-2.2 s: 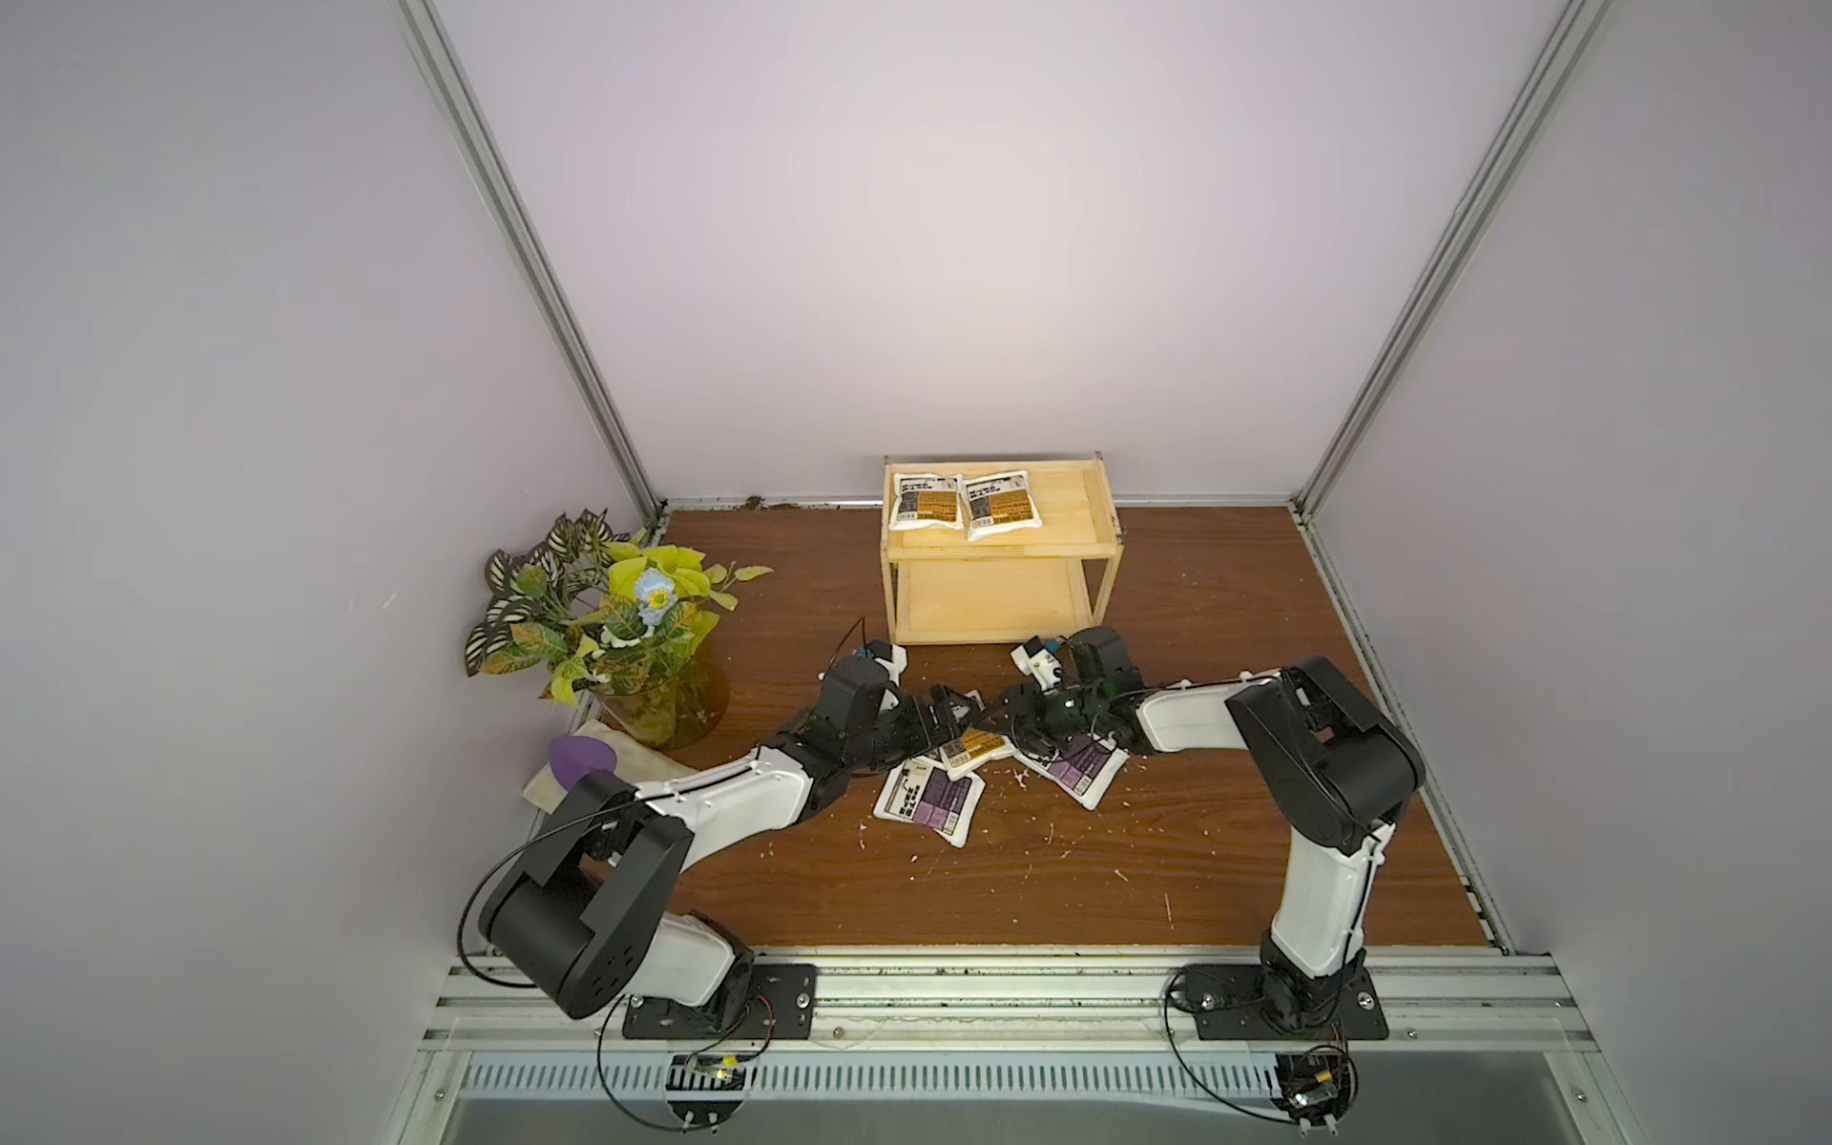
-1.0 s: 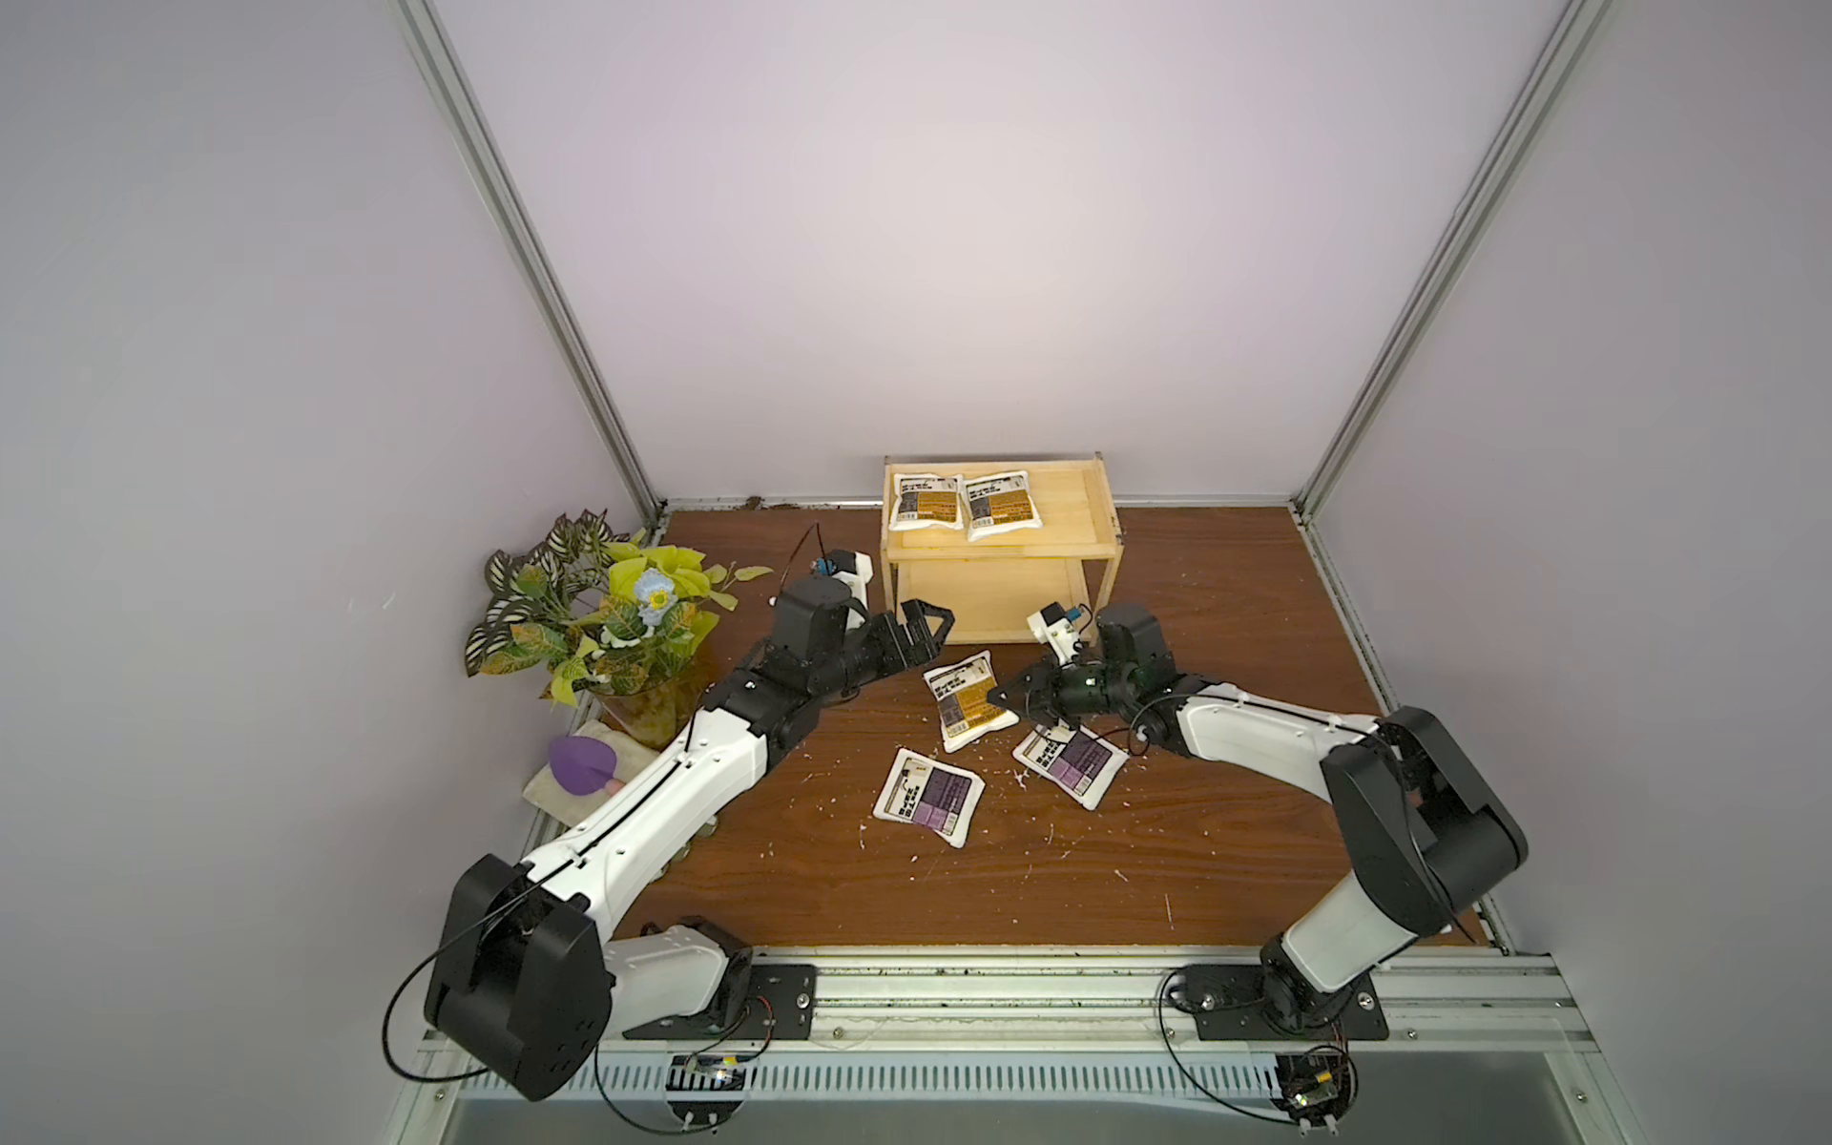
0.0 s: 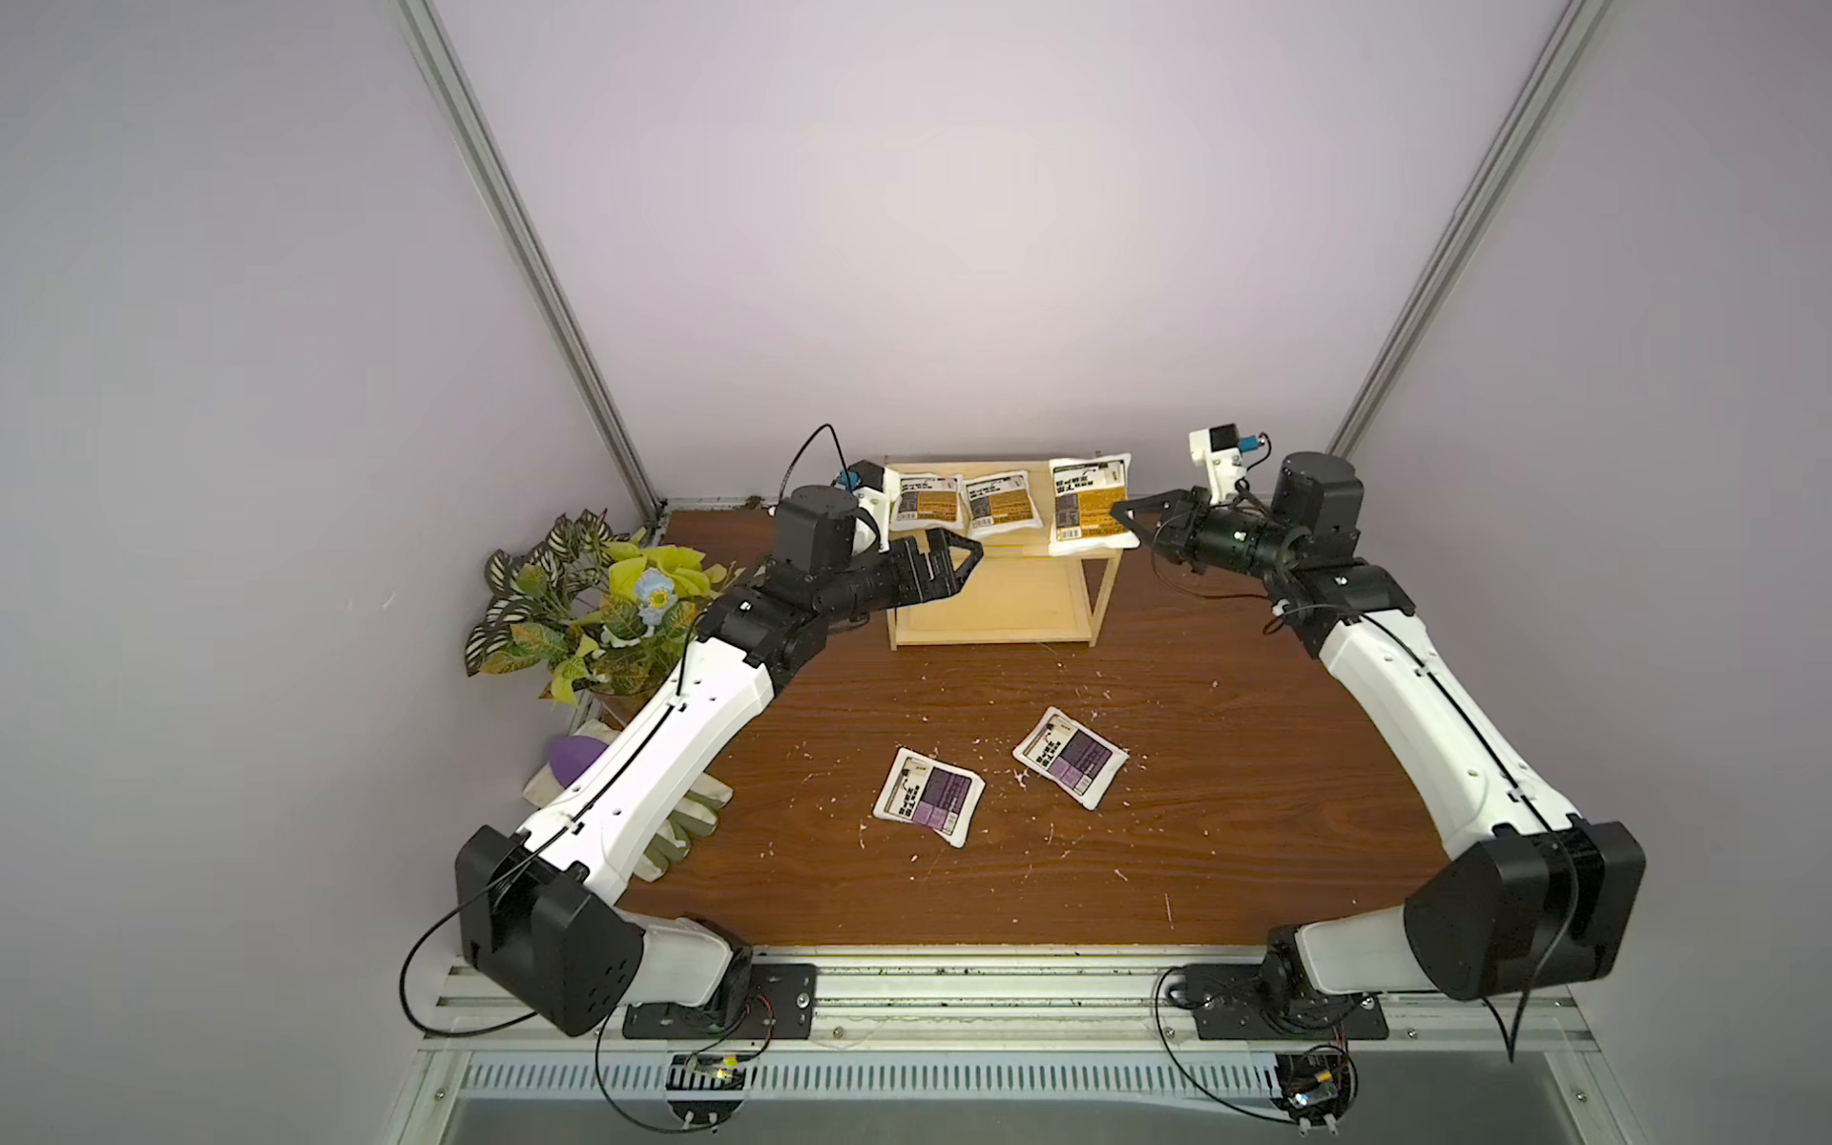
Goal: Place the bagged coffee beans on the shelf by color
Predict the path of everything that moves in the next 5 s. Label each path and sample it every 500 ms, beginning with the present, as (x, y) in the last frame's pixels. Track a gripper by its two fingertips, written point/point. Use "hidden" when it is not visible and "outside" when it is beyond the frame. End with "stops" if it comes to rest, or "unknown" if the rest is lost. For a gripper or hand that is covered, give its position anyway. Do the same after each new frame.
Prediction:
robot's right gripper: (1115, 509)/(1116, 510) (1128, 495)/(1129, 496) (1114, 483)/(1115, 484) (1092, 485)/(1096, 488) (1086, 469)/(1104, 481) (1068, 474)/(1090, 485) (1073, 479)/(1099, 489) (1076, 460)/(1102, 470) (1004, 475)/(1030, 482) (999, 482)/(1026, 489) (1024, 485)/(1051, 491)

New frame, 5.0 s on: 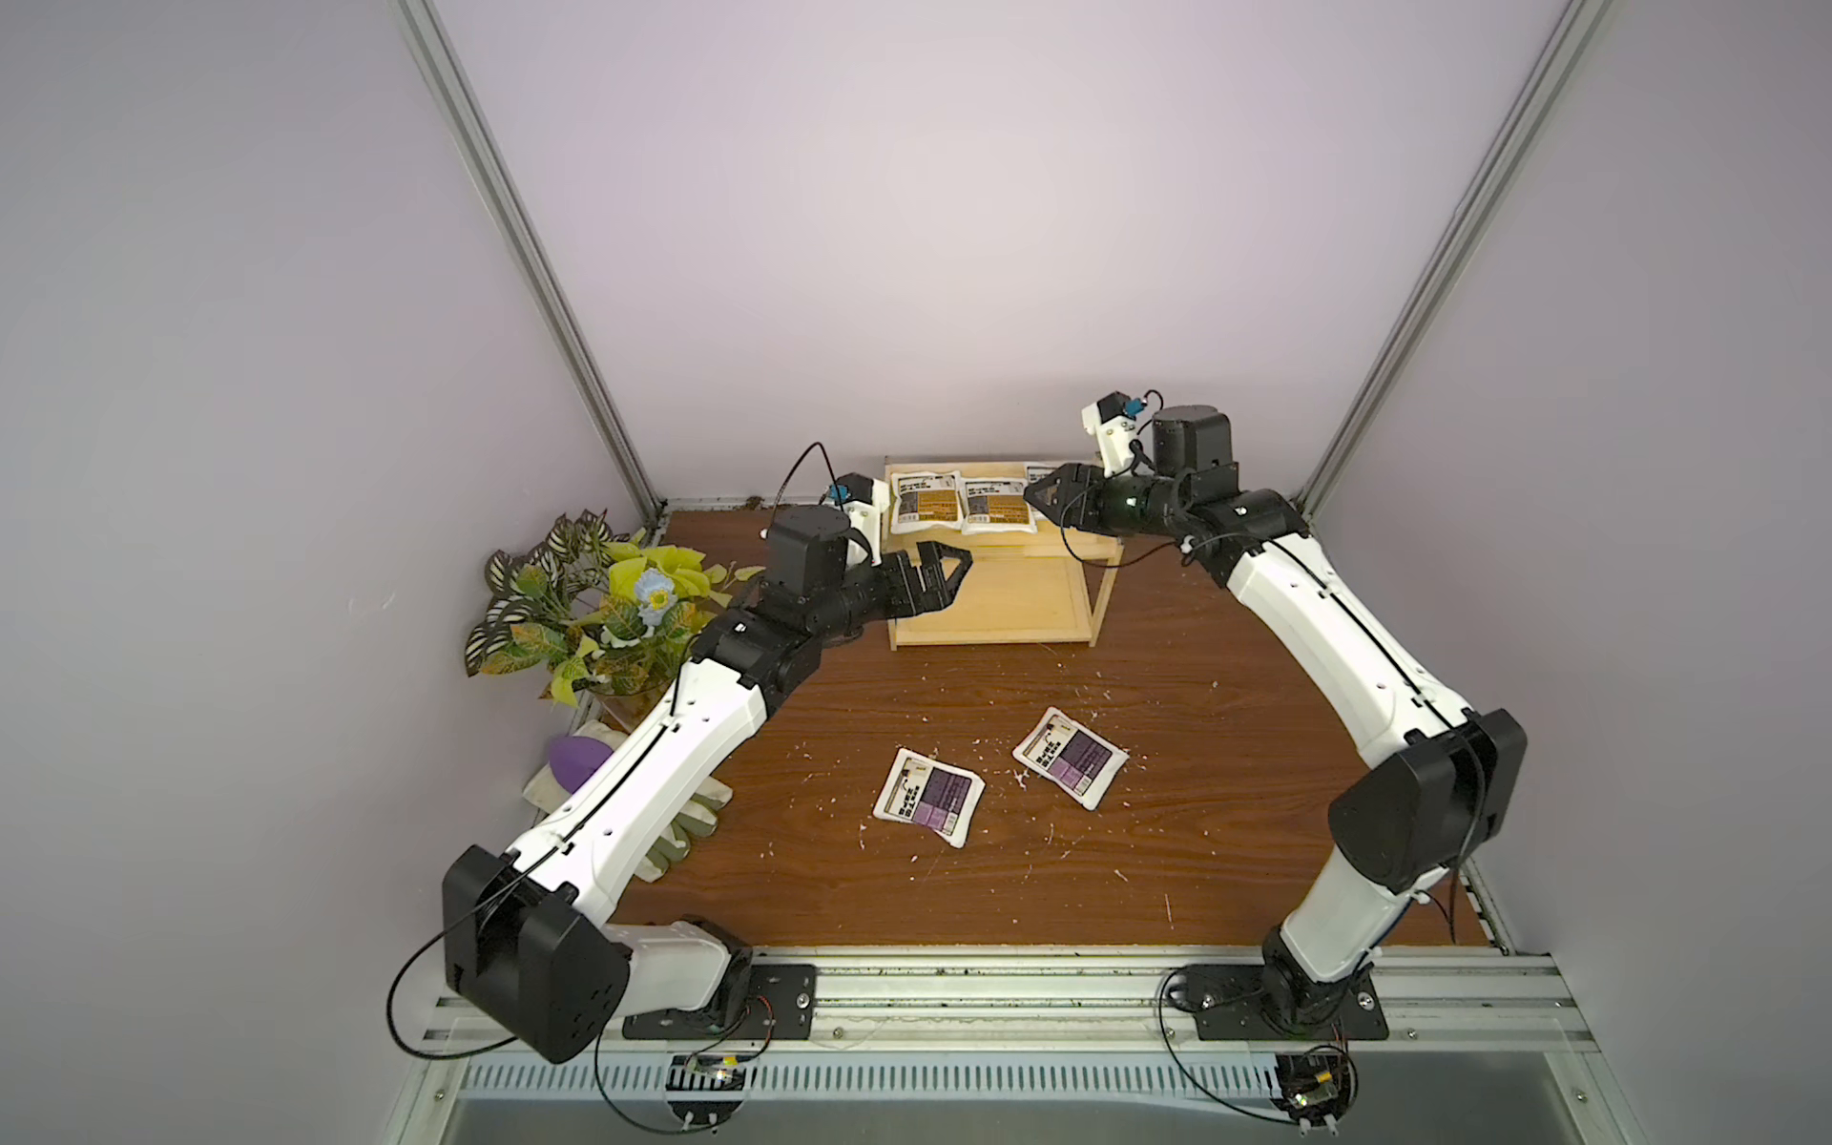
robot's left gripper: (909, 567)/(969, 558) (874, 673)/(935, 663) (914, 725)/(974, 723) (960, 720)/(1015, 720) (978, 728)/(1031, 729) (993, 726)/(1046, 728) (991, 723)/(1044, 726) (992, 729)/(1046, 732) (995, 733)/(1048, 736) (997, 733)/(1049, 735) (983, 663)/(1039, 664)
robot's right gripper: (1027, 490)/(1054, 497) (1052, 655)/(1079, 661) (1097, 753)/(1126, 766) (1104, 788)/(1130, 808) (1092, 766)/(1113, 788) (1088, 776)/(1092, 780) (1084, 775)/(1089, 783) (1077, 766)/(1088, 781) (1065, 755)/(1074, 770) (1060, 754)/(1063, 759) (1069, 746)/(1070, 749)

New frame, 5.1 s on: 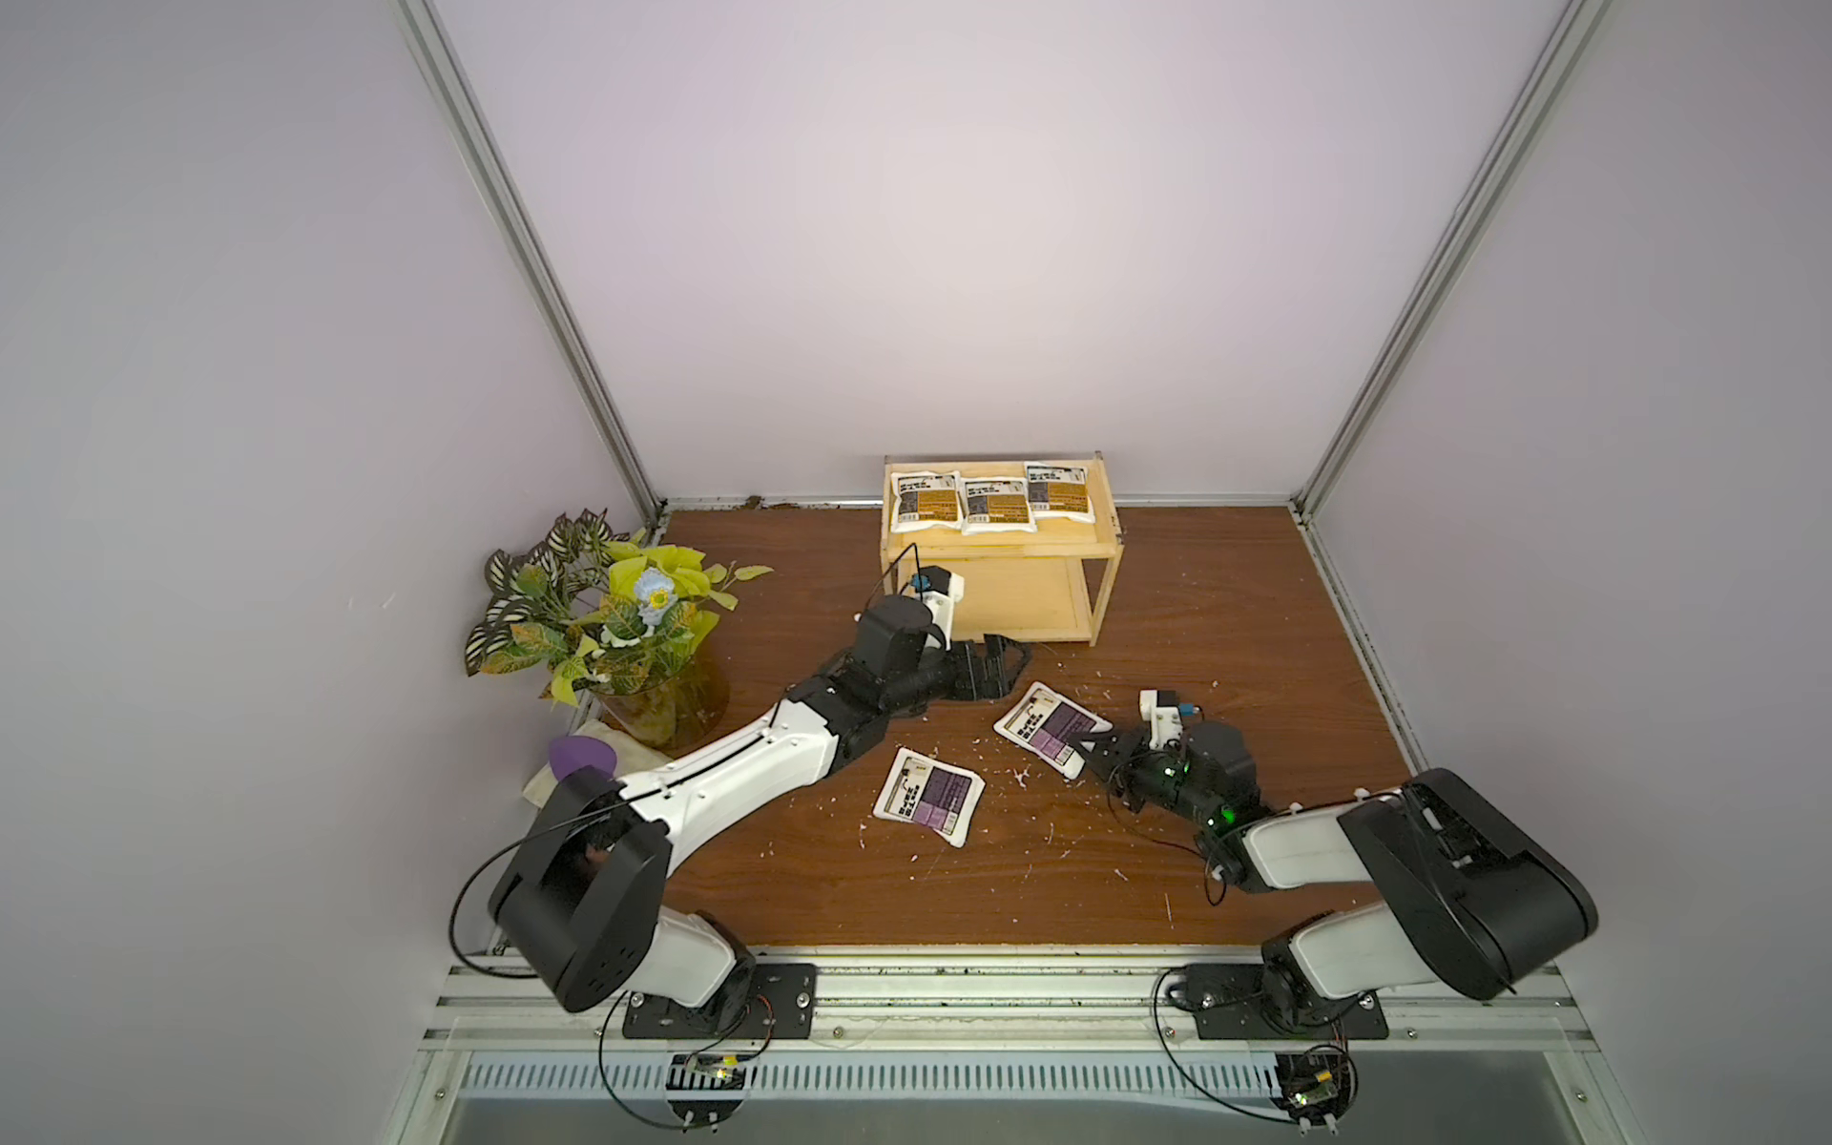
purple-label coffee bag: (1050, 727) (1013, 673) (965, 623) (949, 599) stops
robot's left gripper: (971, 652)/(1028, 652) (879, 658)/(939, 643) (815, 656)/(868, 624) (816, 658)/(865, 624) (816, 657)/(864, 623) (816, 654)/(865, 621) (814, 654)/(863, 621) (812, 651)/(861, 619) (814, 701)/(863, 669) (845, 761)/(895, 731) (862, 797)/(912, 769)
robot's right gripper: (1069, 741)/(1070, 744) (1029, 688)/(1030, 691) (968, 634)/(969, 637) (951, 603)/(952, 606) (947, 586)/(951, 602) (929, 591)/(937, 613) (921, 591)/(934, 621) (929, 615)/(944, 647) (957, 649)/(981, 673) (1001, 775)/(1032, 788) (975, 807)/(1003, 817)

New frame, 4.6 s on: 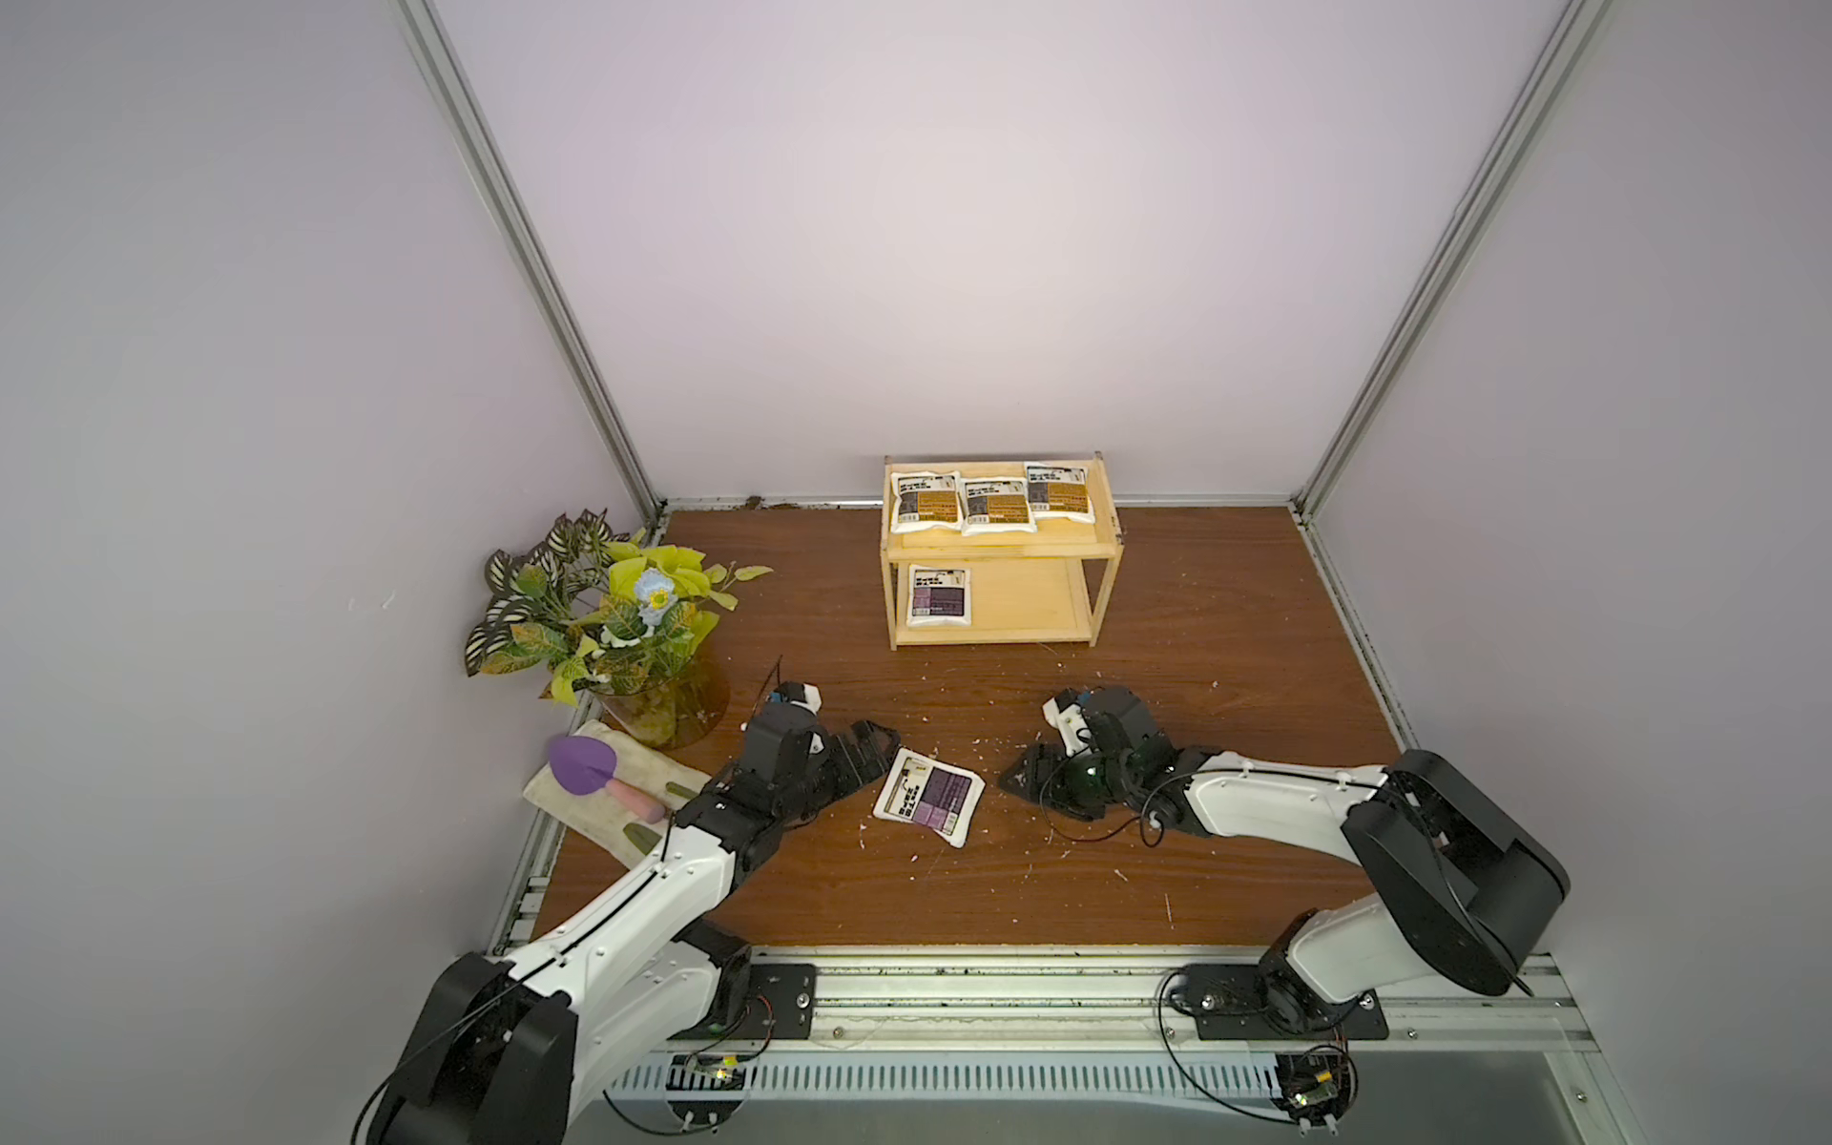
purple-label coffee bag: (930, 796) (930, 796) (944, 788) (947, 790) (959, 777) (991, 729) (1023, 677) (1037, 643) (1050, 611) (1042, 604) (1037, 599)
robot's left gripper: (846, 769)/(897, 738) (870, 797)/(920, 771) (894, 801)/(944, 779) (893, 800)/(943, 777) (887, 757)/(938, 734) (870, 720)/(919, 692) (888, 709)/(920, 668) (907, 707)/(935, 664) (916, 696)/(944, 653) stops
robot's right gripper: (998, 784)/(1029, 796) (969, 808)/(997, 818) (952, 795)/(973, 808) (971, 814)/(977, 818) (985, 811)/(986, 812) (1008, 761)/(1009, 762) (1051, 705)/(1052, 706) (1034, 655)/(1034, 657) (1040, 632)/(1040, 633) (1030, 619)/(1030, 620) (1026, 601)/(1025, 615)

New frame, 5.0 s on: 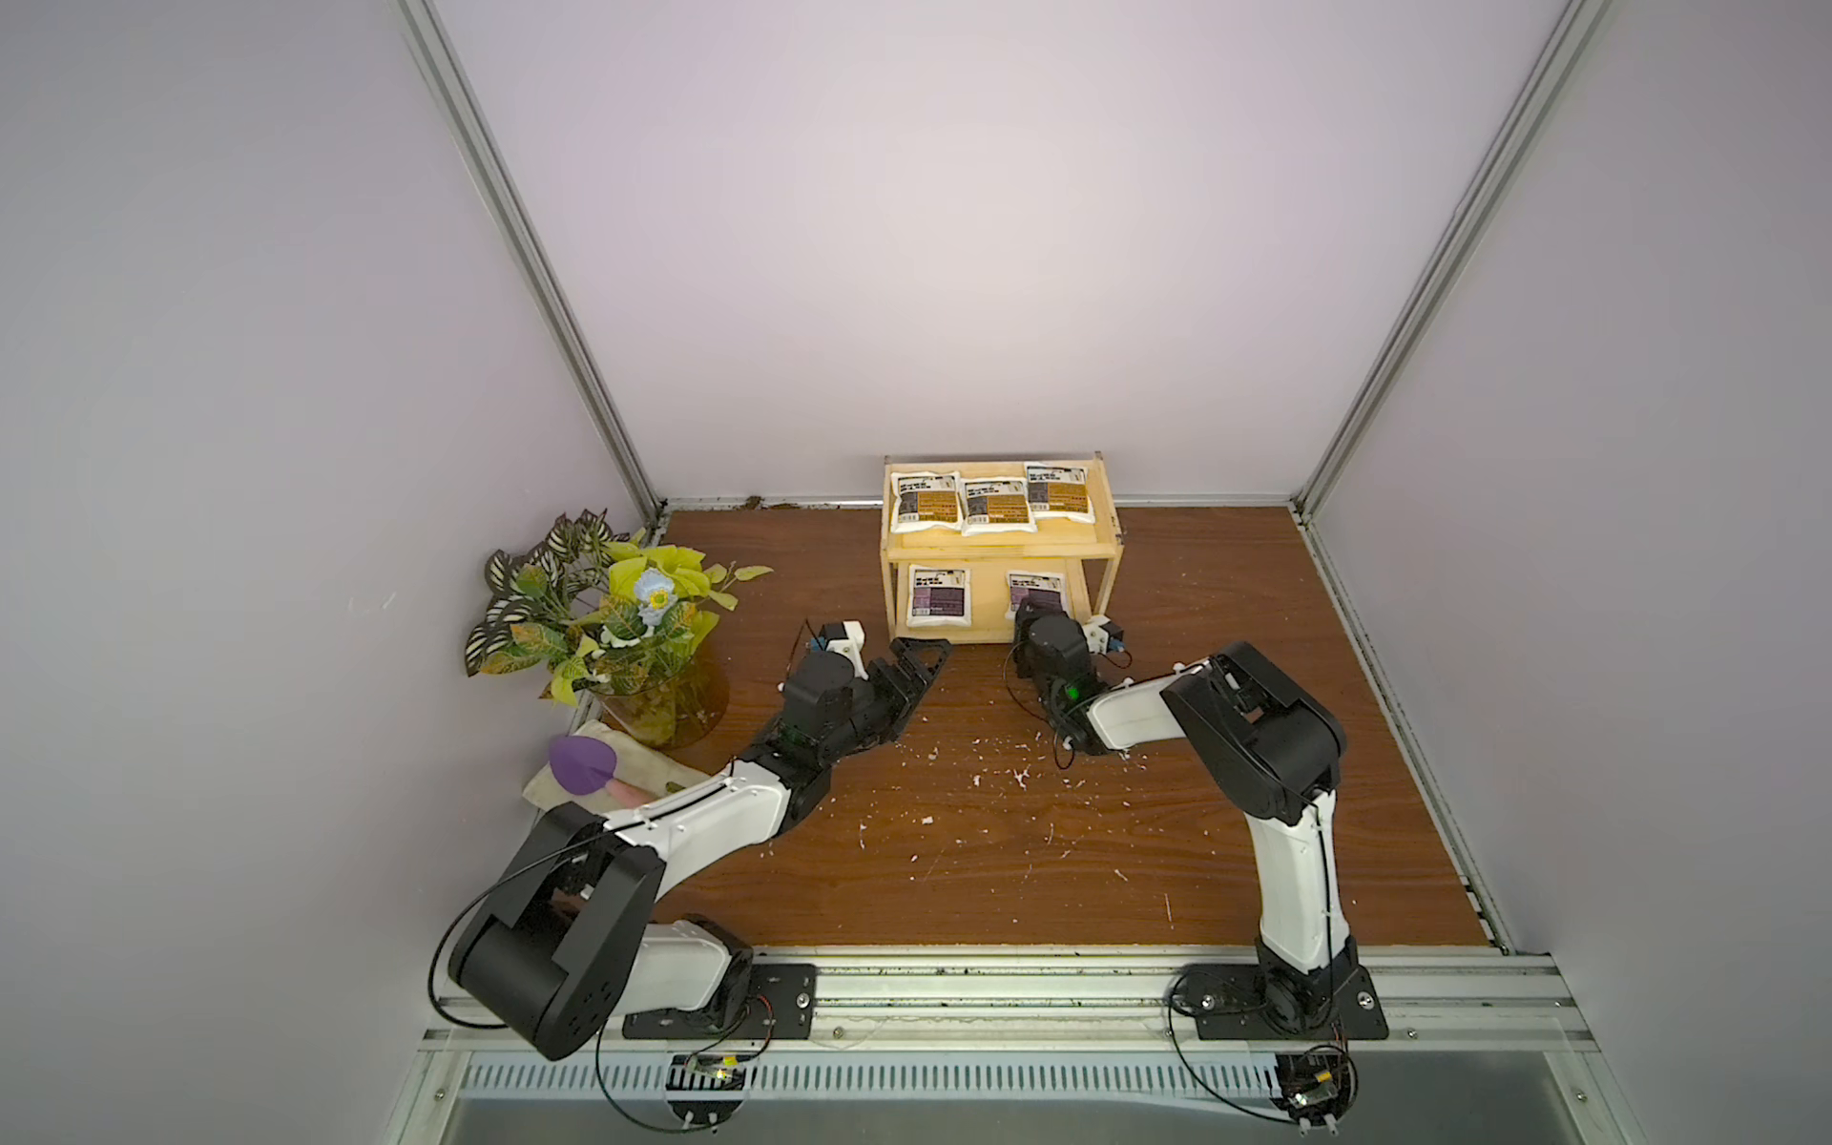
robot's left gripper: (922, 688)/(948, 646) (921, 684)/(947, 643) (921, 683)/(946, 641) (919, 686)/(944, 645) (898, 673)/(936, 641) (848, 637)/(907, 620) (738, 596)/(822, 589) (710, 628)/(798, 624) (706, 669)/(785, 663) stops
robot's right gripper: (1025, 599)/(1025, 615) (1022, 598)/(1023, 627) (1035, 599)/(1036, 628) (1050, 604)/(1051, 633) (1082, 639)/(1091, 670) (1148, 657)/(1184, 697) (1195, 598)/(1271, 624) (1240, 611)/(1324, 636) (1230, 665)/(1307, 686) (1222, 673)/(1299, 690) (1211, 664)/(1286, 676)

